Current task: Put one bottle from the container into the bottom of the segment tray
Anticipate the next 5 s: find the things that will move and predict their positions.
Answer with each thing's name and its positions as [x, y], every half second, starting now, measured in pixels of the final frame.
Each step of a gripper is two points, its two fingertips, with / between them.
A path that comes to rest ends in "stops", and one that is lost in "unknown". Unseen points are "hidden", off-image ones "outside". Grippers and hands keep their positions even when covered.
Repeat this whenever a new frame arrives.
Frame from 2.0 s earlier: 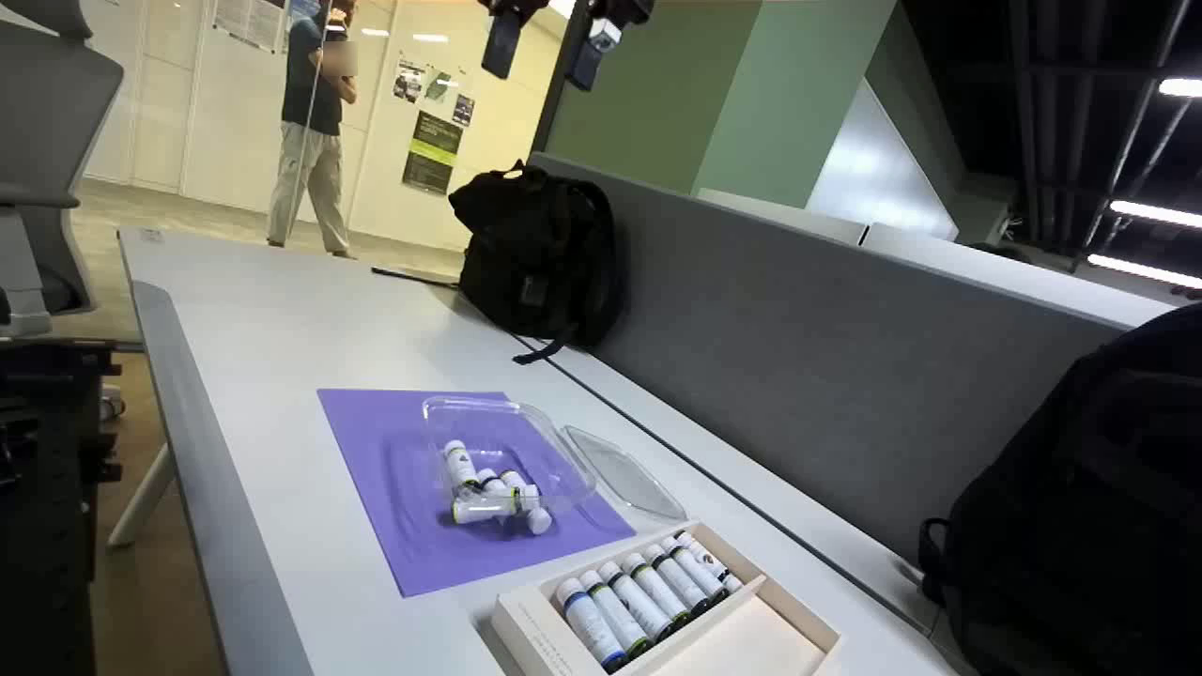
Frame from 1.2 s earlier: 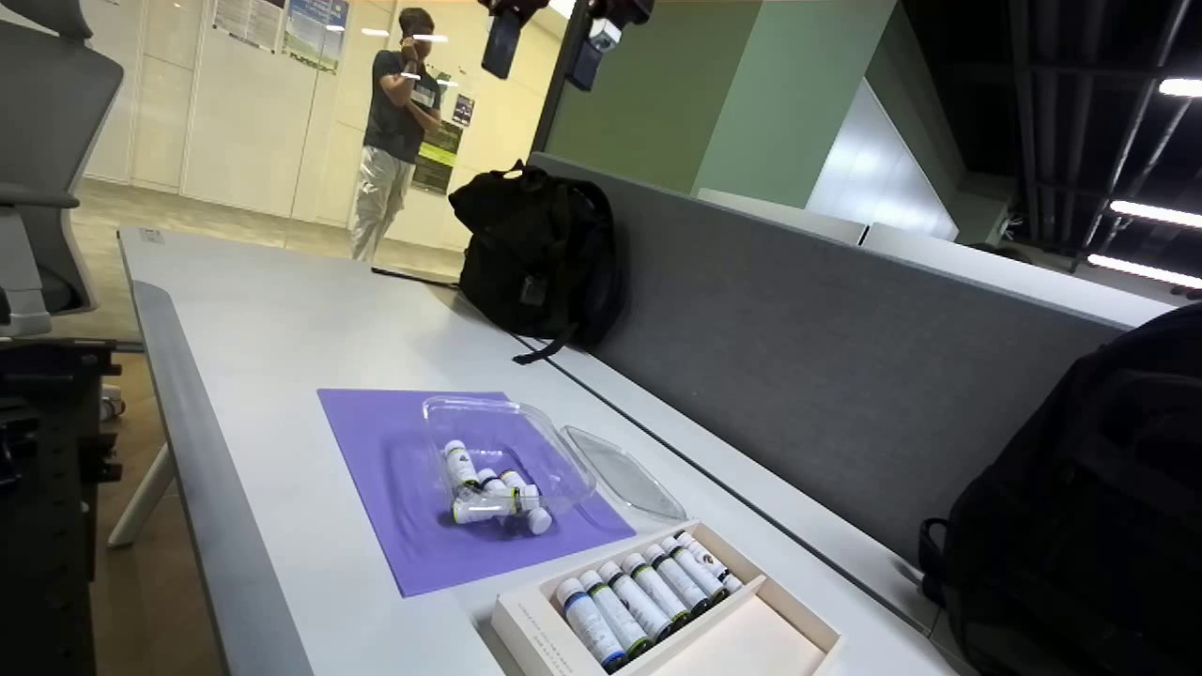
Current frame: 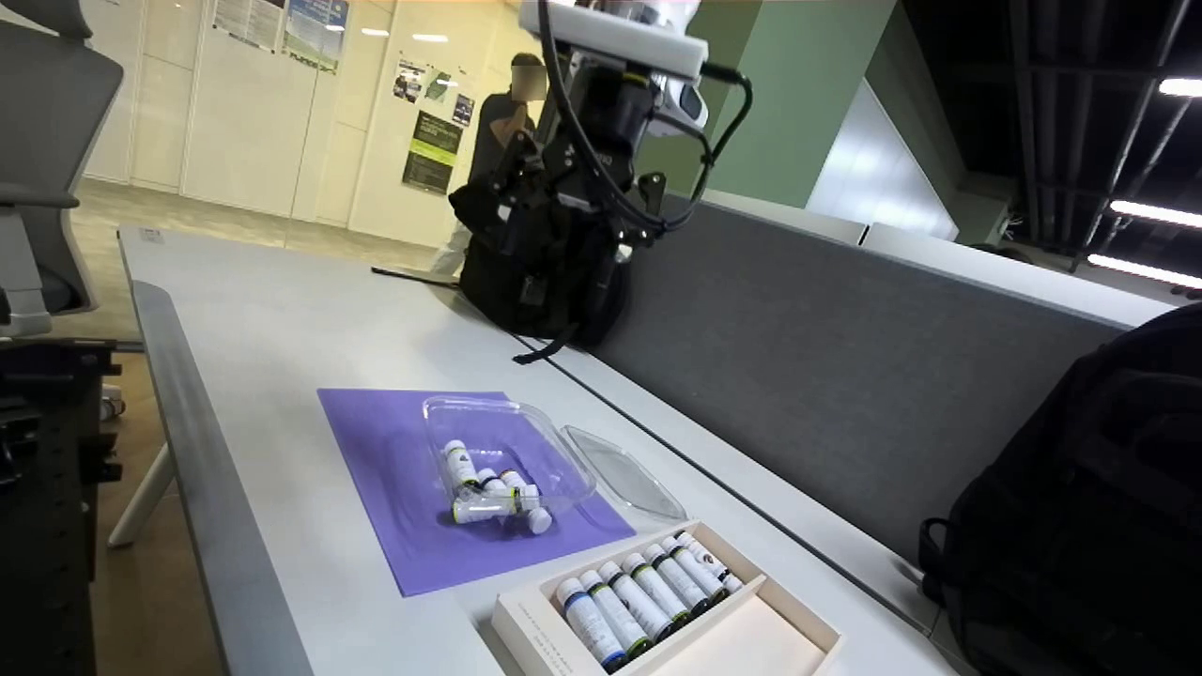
gripper: [600, 285]/[511, 255] [610, 375]/[520, 345] [611, 380]/[521, 350] [597, 462]/[510, 426] [569, 490]/[487, 456] [536, 479]/[457, 447] [525, 491]/[443, 448] [534, 500]/[451, 455] [549, 497]/[467, 462] [531, 473]/[453, 446] [510, 472]/[432, 454]

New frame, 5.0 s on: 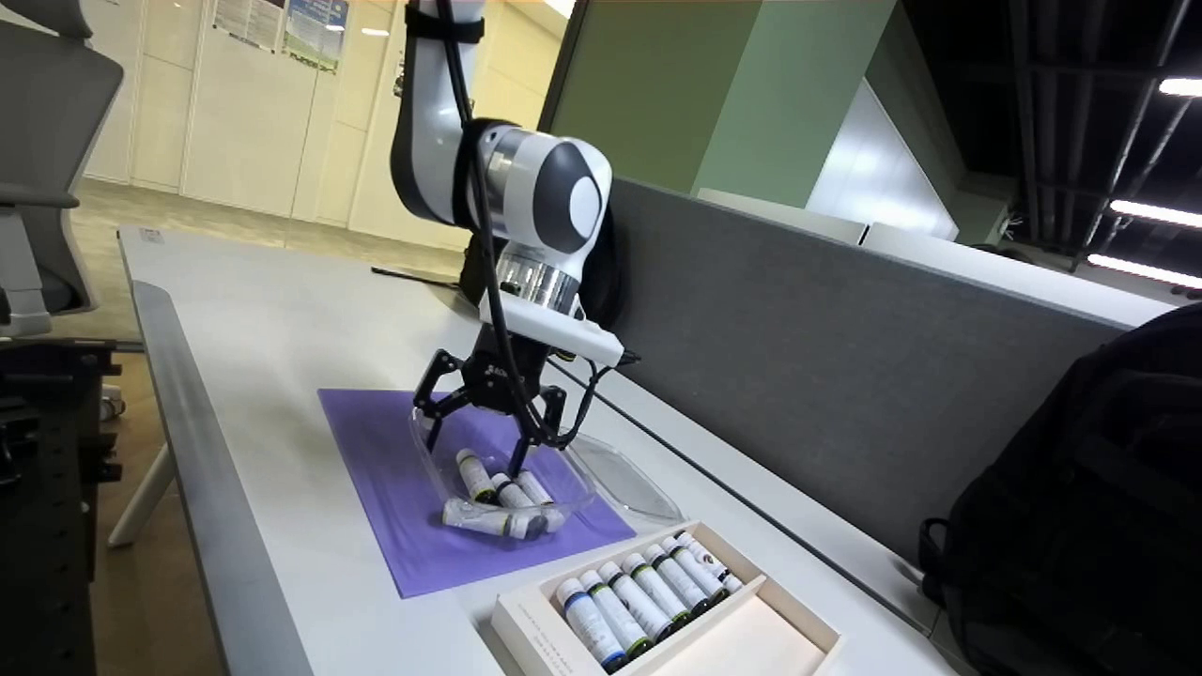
white bottle with yellow-green bands: [475, 477] [475, 477] [475, 477] [475, 477] [483, 480] [486, 476] [503, 430] [567, 464] [649, 507] [733, 538] [817, 569]
gripper: [510, 472]/[432, 454] [519, 468]/[442, 465] [519, 468]/[442, 465] [508, 462]/[436, 461] [496, 477]/[464, 481] [493, 478]/[471, 480] [511, 431]/[487, 430] [564, 451]/[534, 452] [670, 587]/[627, 592] [670, 586]/[627, 591] [800, 565]/[773, 582]

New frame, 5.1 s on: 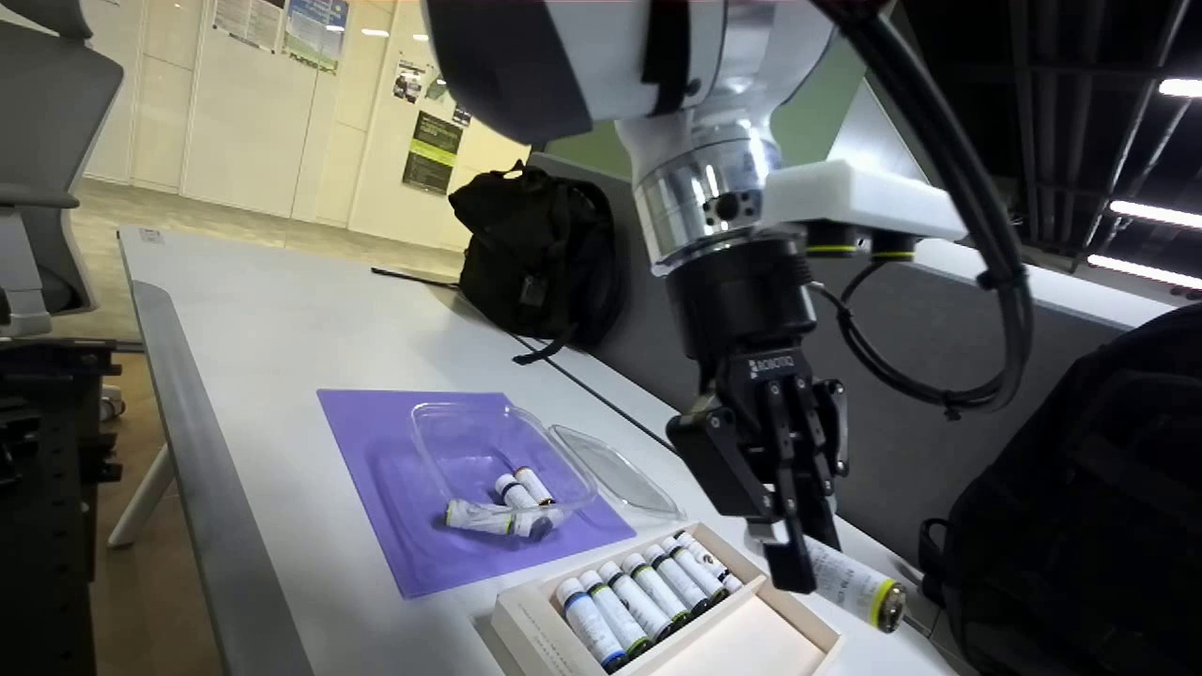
white bottle with yellow-green bands: [828, 573] [816, 606] [804, 636] [793, 646] hidden hidden hidden [713, 670] [715, 666] [742, 651] [768, 635]
gripper: [819, 564]/[794, 582] [835, 622]/[813, 641] [809, 633]/[786, 649] [794, 652]/[772, 669] outside outside [717, 666]/outside [715, 674]/outside [747, 637]/[690, 672] [822, 580]/[759, 618] [847, 601]/[818, 625]

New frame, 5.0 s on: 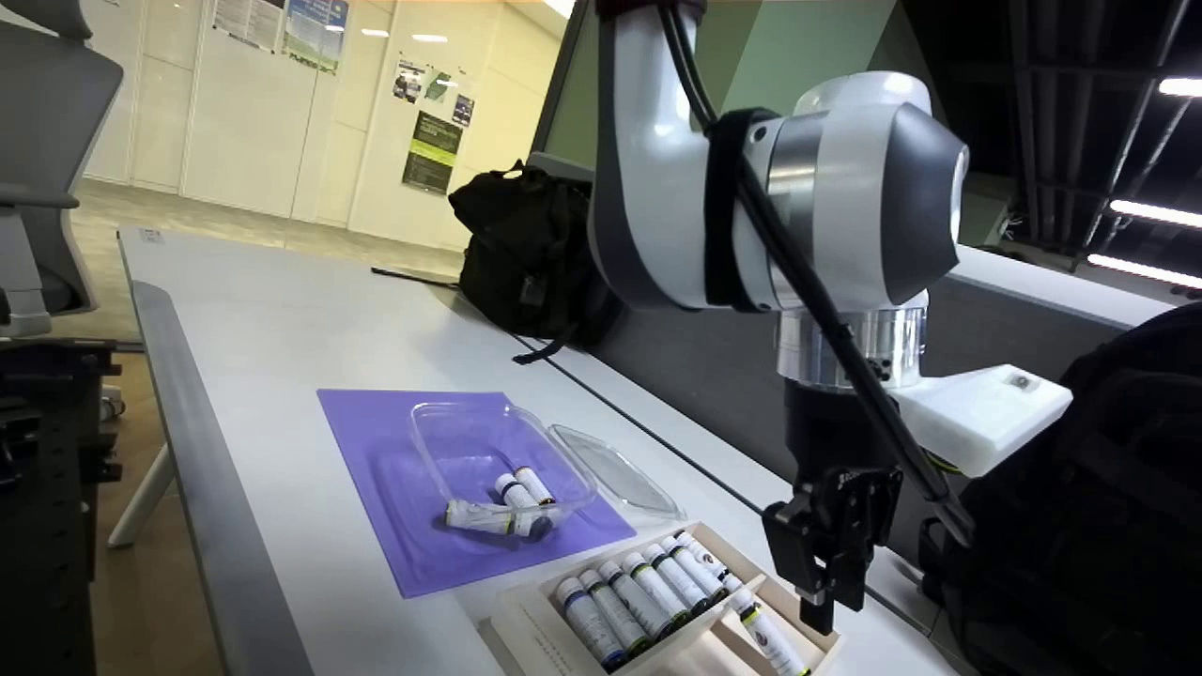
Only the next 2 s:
gripper: [847, 601]/[818, 625] [831, 617]/[831, 617] [754, 569]/[753, 569] [728, 588]/[727, 588] [728, 605]/[728, 605]

